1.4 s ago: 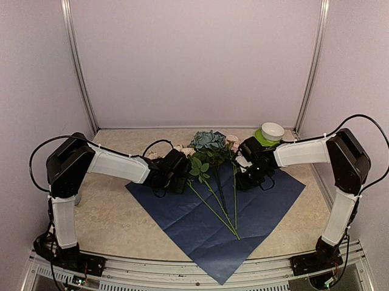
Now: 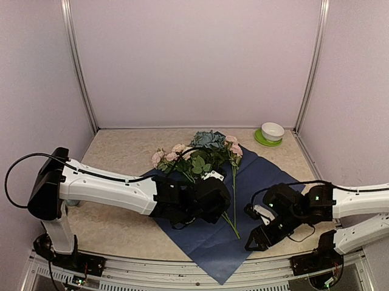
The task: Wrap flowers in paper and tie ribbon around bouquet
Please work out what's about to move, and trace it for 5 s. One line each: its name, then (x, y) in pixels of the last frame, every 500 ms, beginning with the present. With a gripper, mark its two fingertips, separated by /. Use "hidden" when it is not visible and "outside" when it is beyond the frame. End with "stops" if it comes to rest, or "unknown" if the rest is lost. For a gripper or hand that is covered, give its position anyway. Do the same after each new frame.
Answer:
blue wrapping paper: (216, 200) (216, 198) (215, 196) (214, 194) (214, 193) (215, 192) (215, 192) (214, 193) (213, 191) stops
robot's left gripper: (200, 193)/(220, 205) (188, 196)/(211, 207) (175, 182)/(198, 193) (182, 211)/(193, 234) (191, 205)/(201, 229) (210, 223)/(210, 224) (208, 224)/(208, 224) (206, 228)/(206, 228) (211, 213)/(211, 213) (211, 209)/(211, 209) (209, 206)/(209, 206)
robot's right gripper: (246, 248)/(256, 243) (240, 264)/(254, 260) (231, 256)/(235, 256) (225, 234)/(225, 234) (227, 228)/(227, 228) (232, 209)/(235, 210) (239, 196)/(243, 195) (219, 200)/(223, 199) (225, 196)/(239, 190) (228, 219)/(237, 209) (233, 218)/(237, 215)

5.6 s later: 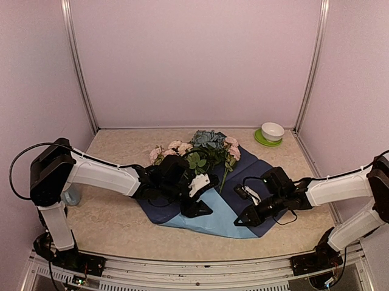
robot's left gripper: (207, 200)/(211, 212) (216, 188)/(222, 206) (196, 214)/(197, 217) (183, 224)/(185, 226) (201, 214)/(204, 218) (200, 229)/(202, 232) (196, 231)/(198, 234) (196, 230)/(198, 234) (196, 230)/(198, 233) (196, 231)/(198, 234) (192, 232)/(195, 235)
robot's right gripper: (235, 223)/(235, 223) (236, 226)/(236, 226) (235, 223)/(235, 223) (235, 224)/(235, 224) (235, 225)/(235, 225) (235, 225)/(236, 224) (235, 216)/(243, 213) (214, 226)/(214, 226) (219, 237)/(219, 237) (241, 235)/(241, 235) (253, 234)/(253, 234)

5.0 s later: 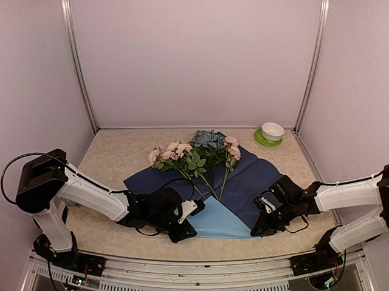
robot's left gripper: (192, 232)/(195, 235) (179, 235)/(181, 237) (154, 236)/(158, 237) (183, 223)/(185, 225) (168, 233)/(171, 234) (178, 231)/(182, 235) (203, 220)/(207, 224) (203, 222)/(206, 227) (202, 225)/(205, 229) (202, 225)/(205, 230) (209, 214)/(213, 221)
robot's right gripper: (253, 234)/(253, 234) (253, 234)/(253, 234) (253, 234)/(253, 234) (255, 233)/(255, 233) (255, 233)/(255, 233) (256, 232)/(257, 232) (259, 228)/(259, 228) (248, 228)/(274, 230) (255, 232)/(271, 238) (258, 231)/(262, 233) (257, 227)/(257, 227)

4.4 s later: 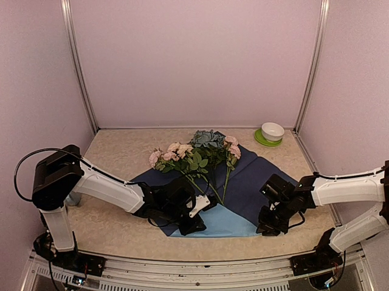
blue wrapping paper: (213, 190) (210, 188) (207, 185) (205, 184) (210, 187) (212, 188) (210, 186) stops
robot's left gripper: (202, 225)/(205, 229) (207, 217)/(211, 224) (213, 218)/(218, 225) (212, 219)/(217, 225) (212, 219)/(217, 225) (212, 219)/(217, 225) (212, 219)/(217, 225) (220, 218)/(224, 225) (224, 217)/(230, 222) stops
robot's right gripper: (257, 231)/(263, 233) (258, 227)/(258, 227) (252, 220)/(252, 220) (233, 209)/(235, 209) (245, 227)/(261, 229) (242, 223)/(255, 229) (240, 212)/(241, 212) (242, 216)/(243, 216) (236, 219)/(245, 219) (239, 226)/(249, 225) (245, 223)/(248, 222)

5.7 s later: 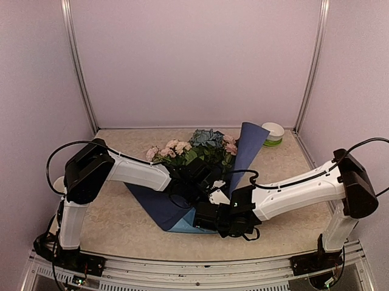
blue wrapping paper: (198, 181) (201, 183) (204, 183) (199, 181) (192, 179) (191, 179) (189, 179) (189, 181) (187, 186) (185, 188) (184, 188)
robot's left gripper: (218, 215)/(224, 219) (218, 214)/(223, 218) (218, 214)/(223, 218) (217, 214)/(223, 218) (192, 169)/(204, 174) (229, 150)/(247, 160) (220, 149)/(231, 155) (198, 167)/(198, 167) (191, 180)/(191, 180) (187, 184)/(187, 184) (186, 184)/(186, 184)
robot's right gripper: (229, 216)/(229, 216) (230, 218)/(237, 215) (231, 220)/(237, 217) (228, 218)/(229, 217) (223, 224)/(223, 224) (222, 224)/(222, 224) (222, 224)/(222, 224) (220, 228)/(224, 221) (212, 235)/(226, 213) (210, 219)/(219, 207) (210, 230)/(218, 221)

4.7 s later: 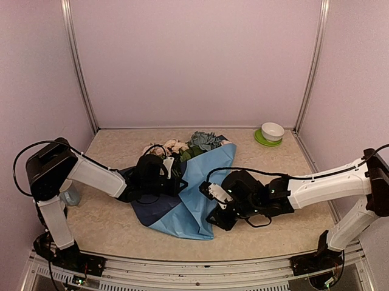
blue wrapping paper: (185, 188) (184, 189) (183, 188) (182, 187) (181, 192) (181, 194) (181, 194) (181, 195) (182, 197) (185, 197) (188, 198)
peach rose stem: (187, 166) (187, 166) (185, 167) (182, 168) (181, 170) stops
pale pink rose stem: (170, 167) (170, 167) (169, 169) (167, 170) (165, 173) stops
robot's left gripper: (186, 184)/(186, 184) (186, 185)/(186, 185) (186, 185)/(186, 185) (184, 179)/(184, 179) (182, 190)/(182, 190) (182, 192)/(182, 192) (182, 193)/(182, 193) (182, 190)/(183, 190) (220, 169)/(220, 169) (240, 176)/(240, 176) (242, 179)/(242, 179)
robot's right gripper: (207, 221)/(212, 215) (208, 247)/(216, 235) (210, 237)/(213, 234) (224, 235)/(224, 235) (228, 245)/(232, 242) (225, 224)/(240, 214) (216, 205)/(221, 202) (212, 214)/(218, 210) (233, 199)/(244, 196) (239, 233)/(252, 225) (228, 239)/(243, 232)

